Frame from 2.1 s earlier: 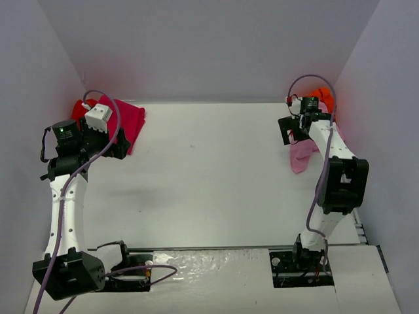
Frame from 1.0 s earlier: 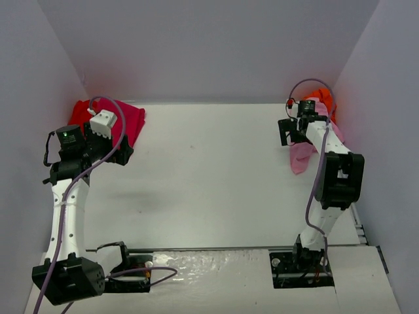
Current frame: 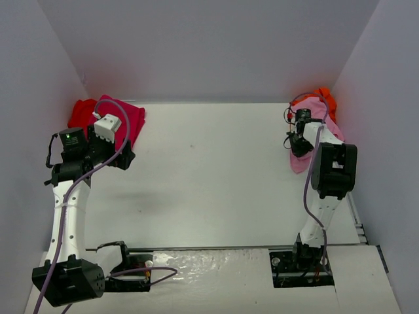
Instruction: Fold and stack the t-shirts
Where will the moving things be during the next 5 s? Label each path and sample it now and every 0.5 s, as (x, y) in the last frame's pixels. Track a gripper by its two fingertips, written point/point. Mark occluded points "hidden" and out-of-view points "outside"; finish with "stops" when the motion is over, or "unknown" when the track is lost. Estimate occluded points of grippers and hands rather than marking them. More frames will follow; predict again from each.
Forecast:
pink t-shirt: (314, 133) (314, 133) (314, 133) (300, 138) (259, 155) (240, 167) (237, 169) (236, 169) (257, 153) (291, 132) (274, 159)
left gripper: (128, 141)/(135, 155) (130, 142)/(136, 156) (131, 143)/(137, 158) (131, 143)/(137, 158) (131, 140)/(136, 155) (136, 138)/(138, 154) (158, 134)/(171, 143) (163, 134)/(178, 142) (160, 130)/(175, 138) (155, 123)/(171, 132) (163, 127)/(177, 139)
right gripper: (297, 156)/(300, 156) (296, 157)/(299, 157) (294, 160)/(297, 161) (282, 154)/(285, 153) (246, 128)/(249, 127) (250, 154)/(260, 145) (265, 161)/(276, 153) (264, 166)/(271, 161) (276, 130)/(278, 129) (292, 86)/(296, 84) (269, 147)/(281, 140)

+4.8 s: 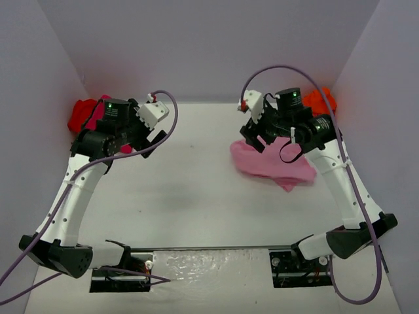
pink t-shirt: (274, 160) (274, 157) (274, 156) (274, 156) (274, 156) (272, 157) (215, 154) (210, 154) stops
left gripper: (150, 124)/(166, 133) (190, 134)/(200, 151) (230, 157)/(233, 175) (243, 149)/(247, 166) (243, 146)/(245, 163) (231, 163)/(232, 167) (175, 143)/(177, 145) (209, 122)/(218, 137) (219, 143)/(227, 159) (228, 168)/(234, 183) (230, 177)/(234, 191)
right gripper: (261, 152)/(272, 143) (285, 138)/(300, 134) (303, 107)/(338, 96) (308, 116)/(341, 107) (316, 119)/(351, 112) (320, 118)/(358, 113) (316, 117)/(354, 113) (315, 116)/(354, 111) (314, 118)/(353, 113) (313, 120)/(353, 115) (310, 125)/(347, 120)

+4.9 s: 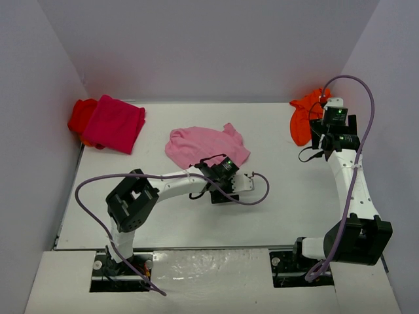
pink t-shirt: (210, 154) (210, 153) (210, 153) (208, 152) (202, 148) (195, 142) (173, 130) (161, 127) (158, 129) stops
left gripper: (234, 184)/(238, 199) (218, 160)/(222, 169) (203, 135)/(206, 139) (190, 119)/(192, 121) (170, 105)/(171, 107) (152, 95)/(153, 96) (121, 81)/(123, 83) (108, 75)/(109, 77) (107, 77)/(108, 79) stops
right gripper: (313, 121)/(352, 116) (303, 134)/(333, 130) (294, 148)/(313, 144) (260, 155)/(272, 148) (225, 168)/(234, 158) (215, 176)/(223, 166) (224, 166)/(229, 162) (224, 165)/(227, 163) (221, 174)/(225, 171) (220, 182)/(225, 175) (216, 180)/(221, 174)

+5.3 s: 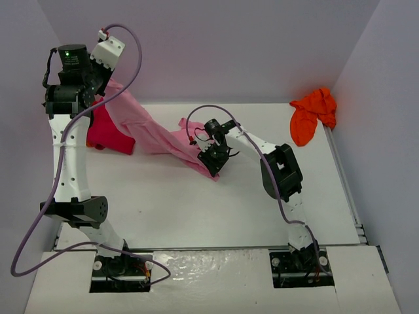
pink t-shirt: (157, 132) (157, 132) (161, 128) (176, 118) (194, 124) (213, 160) (290, 200) (320, 184) (322, 173) stops
left gripper: (108, 80)/(109, 82) (109, 80)/(111, 82) (107, 78)/(109, 80) (96, 74)/(97, 76) (64, 85)/(66, 87) (25, 110)/(28, 113) (47, 121)/(51, 123) (147, 117)/(151, 120) (194, 148)/(197, 150) (228, 165)/(231, 166) (259, 178)/(261, 179)
right gripper: (213, 176)/(215, 175) (215, 174)/(217, 173) (232, 160)/(234, 158) (265, 122)/(268, 121) (296, 93)/(298, 91) (321, 100)/(323, 98) (317, 103)/(320, 101) (312, 106)/(314, 104) (336, 86)/(338, 83) (344, 89)/(346, 87) (350, 96)/(352, 93)

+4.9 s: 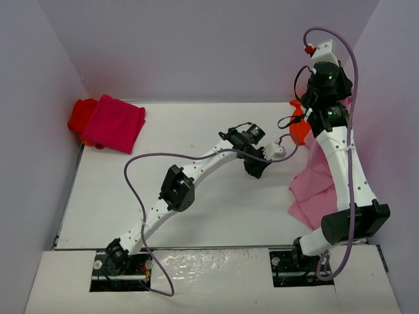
pink t-shirt: (323, 173) (323, 173) (310, 171) (269, 164) (225, 162) (216, 157) (217, 151) (223, 144) (230, 139) (233, 138) (240, 137)
left gripper: (257, 177)/(259, 178) (268, 190)/(271, 192) (254, 198)/(256, 199) (219, 166)/(221, 167) (212, 169)/(214, 170) (219, 177)/(221, 178) (234, 182)/(237, 183) (203, 171)/(205, 171) (170, 161)/(172, 160) (193, 171)/(194, 170) (196, 176)/(199, 174)
right gripper: (350, 96)/(352, 93) (341, 97)/(343, 95) (278, 104)/(280, 103) (241, 105)/(244, 104) (230, 106)/(233, 106) (228, 104)/(231, 103) (230, 107)/(233, 106) (250, 97)/(253, 96) (271, 87)/(273, 84) (271, 83)/(273, 81) (286, 75)/(288, 72)

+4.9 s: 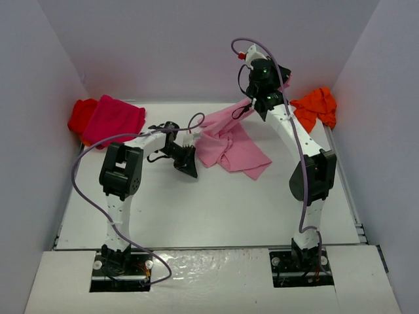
pink t-shirt: (238, 137) (244, 136) (245, 137) (245, 137) (245, 137) (245, 137) (243, 136) (211, 133) (187, 131) (185, 127) (172, 113)
left gripper: (196, 178)/(197, 176) (199, 169)/(206, 167) (205, 151)/(212, 148) (206, 151)/(214, 149) (208, 155)/(216, 152) (214, 156)/(218, 154) (194, 151)/(196, 149) (149, 118)/(150, 116) (121, 95)/(122, 93) (107, 93)/(108, 91) (72, 84)/(72, 81)
right gripper: (289, 75)/(291, 72) (277, 77)/(279, 74) (274, 81)/(276, 79) (270, 82)/(272, 79) (270, 82)/(272, 79) (269, 82)/(271, 79) (272, 81)/(274, 79) (278, 84)/(280, 82) (265, 93)/(267, 91) (253, 86)/(255, 84) (275, 65)/(277, 62)

